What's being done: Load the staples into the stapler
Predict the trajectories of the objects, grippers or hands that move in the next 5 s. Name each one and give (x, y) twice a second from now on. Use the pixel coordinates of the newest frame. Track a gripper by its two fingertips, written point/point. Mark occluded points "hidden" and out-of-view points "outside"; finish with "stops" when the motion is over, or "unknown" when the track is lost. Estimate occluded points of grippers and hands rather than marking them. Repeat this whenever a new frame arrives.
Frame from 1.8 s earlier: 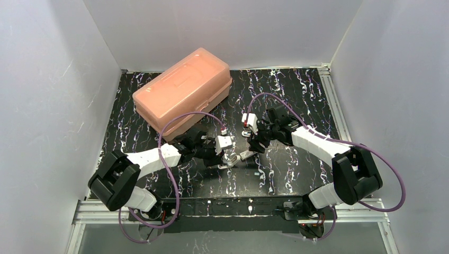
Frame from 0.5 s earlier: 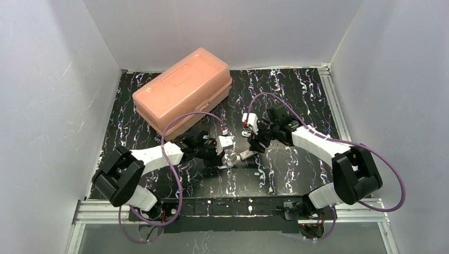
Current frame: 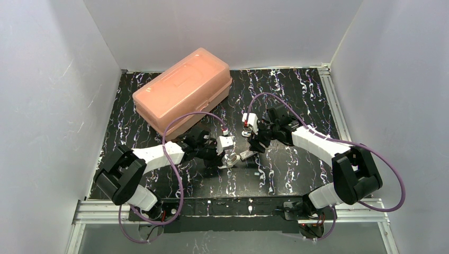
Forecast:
small beige stapler: (229, 163) (229, 163) (229, 163) (230, 162) (231, 161) (235, 153) (235, 140) (234, 134) stops
robot's left gripper: (222, 162)/(223, 164) (223, 161)/(223, 164) (222, 160)/(223, 166) (222, 157)/(223, 165) (223, 160)/(224, 165) (226, 152)/(227, 157) (224, 142)/(226, 146) (224, 136)/(226, 141) (223, 132)/(227, 139) (221, 132)/(225, 140) (218, 132)/(223, 140)
robot's right gripper: (250, 149)/(253, 137) (250, 149)/(253, 137) (250, 149)/(253, 137) (250, 149)/(253, 137) (253, 142)/(257, 131) (259, 139)/(263, 128) (261, 133)/(268, 120) (262, 137)/(267, 125) (260, 135)/(263, 126) (260, 133)/(261, 129) (259, 132)/(260, 128)

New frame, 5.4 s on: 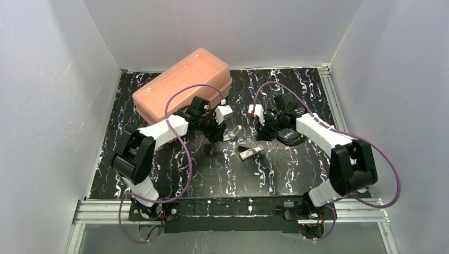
small light blue stapler: (246, 141) (234, 159) (232, 163) (232, 162) (232, 162) (232, 162) (232, 162) (232, 162) (232, 161) (232, 156) hidden
robot's left gripper: (218, 131)/(222, 139) (218, 140)/(219, 148) (217, 147)/(218, 155) (219, 147)/(220, 155) (219, 147)/(220, 155) (221, 150)/(222, 158) (221, 151)/(222, 160) (219, 152)/(220, 160) (218, 149)/(220, 157) (216, 146)/(218, 154) (213, 137)/(216, 144)
robot's right gripper: (256, 139)/(257, 135) (241, 158)/(241, 153) (240, 159)/(240, 154) (241, 160)/(241, 152) (246, 164)/(246, 150) (253, 169)/(253, 156) (247, 164)/(247, 150) (243, 162)/(243, 153) (241, 162)/(241, 157) (242, 151)/(242, 146) (273, 123)/(273, 117)

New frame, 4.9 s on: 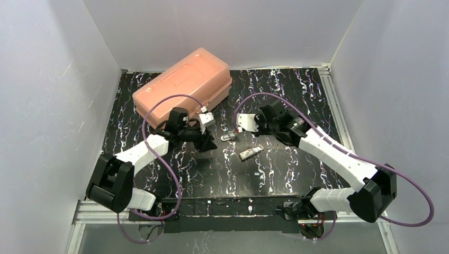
small light blue stapler: hidden hidden hidden hidden (234, 133) (234, 133) (234, 135) (229, 130) (224, 126) stops
robot's left gripper: (214, 139)/(217, 146) (207, 130)/(211, 136) (209, 127)/(212, 133) (221, 122)/(223, 128) (229, 129)/(230, 134) (230, 133)/(230, 136) (228, 135)/(228, 138) (220, 127)/(222, 131) stops
robot's right gripper: (267, 125)/(268, 119) (279, 117)/(277, 112) (268, 116)/(267, 111) (251, 131)/(251, 125) (241, 135)/(241, 130) (240, 135)/(240, 129) (242, 141)/(242, 129) (234, 143)/(237, 126) (225, 136)/(228, 127) (224, 134)/(226, 131) (225, 133)/(226, 131)

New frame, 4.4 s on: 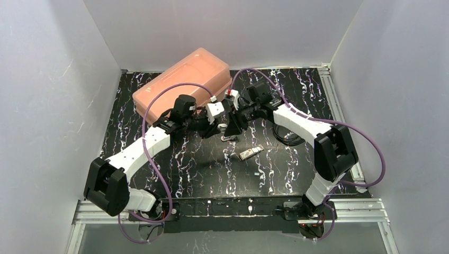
small light blue stapler: (224, 128) (225, 129) (225, 130) (225, 131) (224, 132) (223, 134) (222, 137) (223, 141) (226, 143) (228, 146) (232, 150)
robot's left gripper: (218, 125)/(220, 130) (219, 125)/(220, 130) (218, 124)/(221, 130) (217, 122)/(222, 135) (215, 122)/(220, 134) (216, 122)/(220, 134) (216, 129)/(218, 142) (222, 132)/(221, 146) (222, 137)/(220, 145) (223, 139)/(221, 145) (226, 147)/(226, 152)
robot's right gripper: (224, 134)/(226, 131) (225, 133)/(226, 131) (225, 132)/(226, 130) (227, 136)/(228, 134) (229, 138)/(230, 136) (230, 139)/(231, 137) (229, 141)/(230, 139) (227, 146)/(228, 145) (226, 147)/(227, 146) (228, 147)/(229, 146) (238, 139)/(242, 132)

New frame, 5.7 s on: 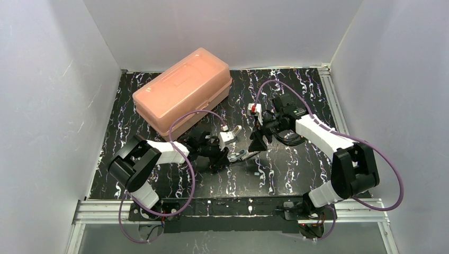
small light blue stapler: (237, 156) (238, 156) (238, 156) (235, 155) (233, 156) (231, 157) (230, 156) (229, 156) (228, 156) (228, 156) (229, 150)
robot's left gripper: (228, 158)/(230, 162) (229, 156)/(230, 161) (229, 155)/(230, 161) (228, 155)/(230, 162) (224, 159)/(225, 163) (225, 158)/(226, 163) (226, 157)/(227, 161) (221, 153)/(223, 164) (219, 151)/(221, 162) (216, 149)/(218, 158) (222, 145)/(224, 151)
robot's right gripper: (248, 150)/(250, 138) (251, 154)/(253, 143) (252, 154)/(254, 142) (251, 156)/(253, 146) (242, 158)/(243, 151) (237, 157)/(238, 154) (235, 158)/(235, 155) (235, 161)/(236, 150) (232, 160)/(232, 149) (231, 159)/(230, 153) (232, 152)/(233, 146)

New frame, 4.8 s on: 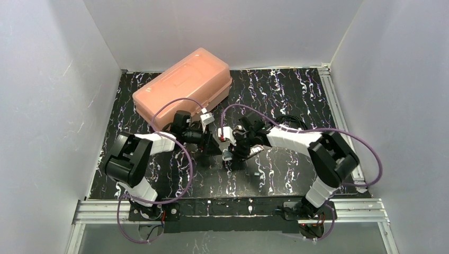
small light blue stapler: (229, 154) (229, 144) (227, 140) (226, 140) (227, 141) (228, 143) (229, 144) (230, 143) (231, 144) (234, 141) (238, 137)
robot's left gripper: (219, 145)/(222, 153) (224, 142)/(226, 146) (225, 147)/(226, 146) (224, 148)/(225, 147) (224, 150)/(225, 150) (226, 151)/(227, 151) (226, 153)/(227, 153) (227, 154)/(229, 153) (229, 154)/(229, 153) (227, 154)/(228, 155) (218, 143)/(221, 155)
robot's right gripper: (233, 158)/(233, 152) (232, 150)/(232, 143) (229, 144)/(230, 138) (229, 144)/(230, 138) (229, 146)/(229, 140) (229, 149)/(229, 143) (230, 149)/(230, 143) (232, 146)/(232, 140) (233, 145)/(233, 139) (235, 147)/(235, 141) (255, 137)/(256, 132)

